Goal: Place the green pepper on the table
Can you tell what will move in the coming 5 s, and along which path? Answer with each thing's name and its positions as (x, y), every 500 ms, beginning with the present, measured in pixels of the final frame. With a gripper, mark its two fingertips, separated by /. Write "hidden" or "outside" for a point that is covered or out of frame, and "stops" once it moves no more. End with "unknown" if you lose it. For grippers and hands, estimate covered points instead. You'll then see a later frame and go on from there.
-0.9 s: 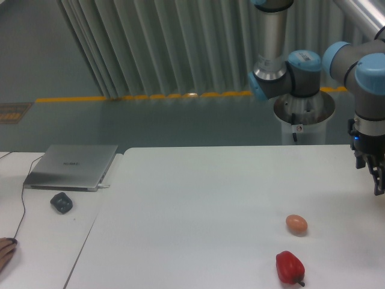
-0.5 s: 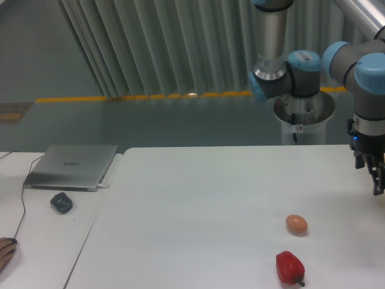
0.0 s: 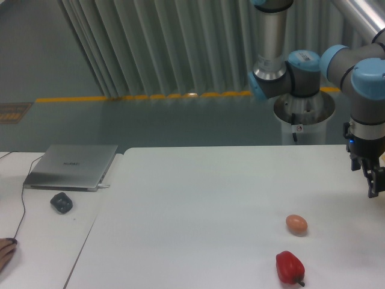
gripper: (373, 194)/(356, 169) (375, 197)/(358, 172) (379, 199)/(362, 174) outside outside outside outside outside outside outside outside

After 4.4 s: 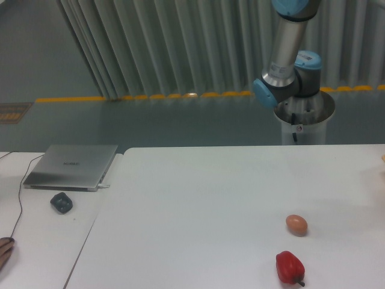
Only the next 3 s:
green bell pepper: hidden hidden hidden (346, 205) (339, 212) (337, 218) (337, 218)
gripper: outside outside (369, 202)/(356, 187) (357, 206)/(346, 191) (351, 211)/(336, 189) (354, 212)/(336, 186) (362, 209)/(342, 183)

